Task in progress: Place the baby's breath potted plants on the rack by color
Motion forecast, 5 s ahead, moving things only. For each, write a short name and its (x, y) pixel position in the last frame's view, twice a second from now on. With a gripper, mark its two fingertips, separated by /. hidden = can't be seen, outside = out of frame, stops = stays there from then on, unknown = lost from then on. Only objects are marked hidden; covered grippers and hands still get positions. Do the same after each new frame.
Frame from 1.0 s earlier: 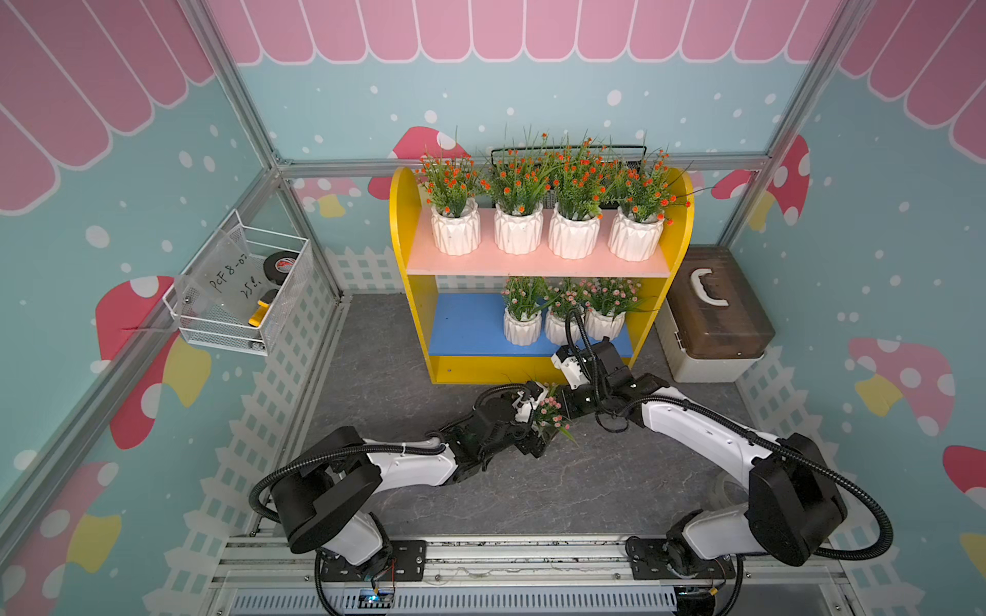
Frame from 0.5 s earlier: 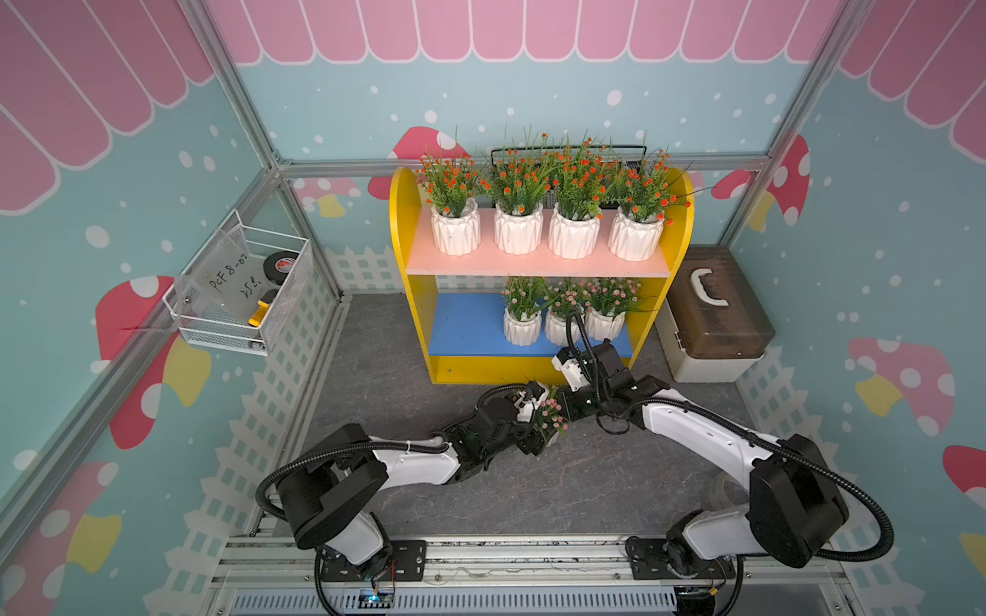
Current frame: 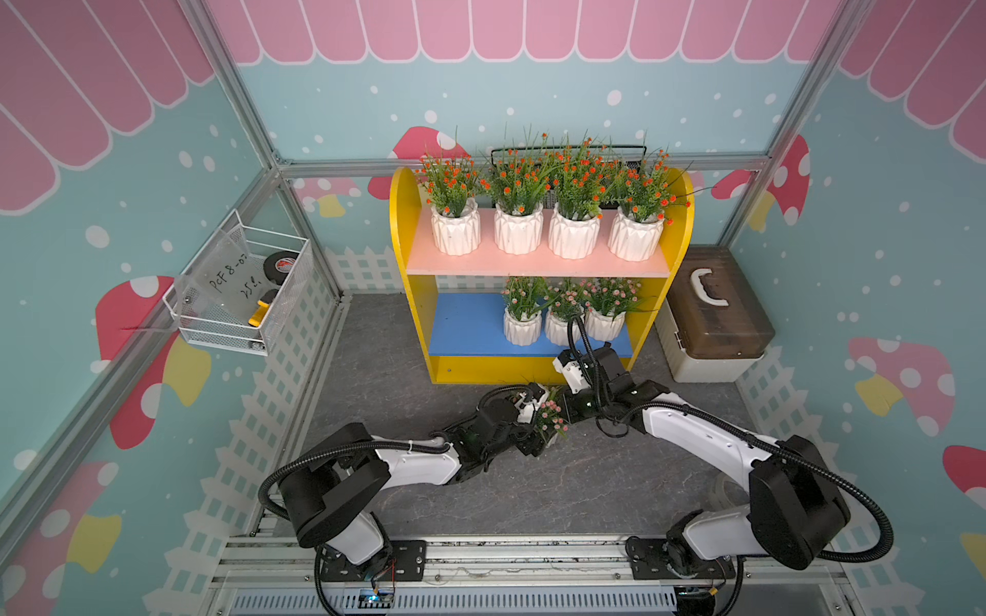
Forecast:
pink baby's breath in white pot: (544, 417) (539, 416) (510, 393) (498, 366) (485, 339) (473, 313) stops
robot's left gripper: (533, 403)/(558, 426) (523, 404)/(549, 426) (491, 380)/(521, 397) (454, 342)/(488, 352) (451, 315)/(484, 321) (455, 307)/(486, 312) (458, 300)/(490, 306) (457, 303)/(489, 308) (452, 304)/(490, 310) (445, 313)/(485, 320) (442, 342)/(483, 349)
robot's right gripper: (548, 407)/(552, 406) (574, 391)/(582, 389) (593, 403)/(603, 402) (593, 403)/(604, 402) (595, 405)/(605, 404) (596, 411)/(607, 410) (596, 412)/(608, 410) (597, 412)/(609, 411) (597, 412)/(609, 410) (596, 412)/(609, 410) (595, 403)/(616, 402)

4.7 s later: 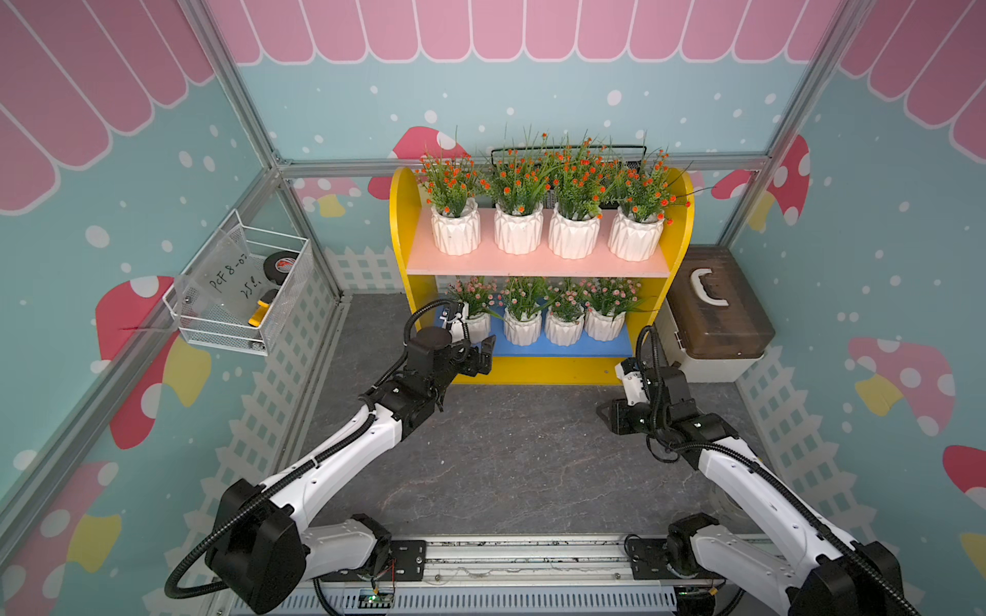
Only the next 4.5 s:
robot's left gripper: (452, 328)/(493, 338) (426, 345)/(469, 349) (396, 346)/(442, 343) (359, 363)/(401, 351) (365, 373)/(404, 364) (382, 368)/(420, 366) stops
robot's right gripper: (597, 410)/(611, 409) (594, 398)/(625, 397) (630, 375)/(671, 378) (649, 382)/(690, 388) (656, 380)/(696, 386) (641, 378)/(679, 380) (630, 374)/(667, 371) stops

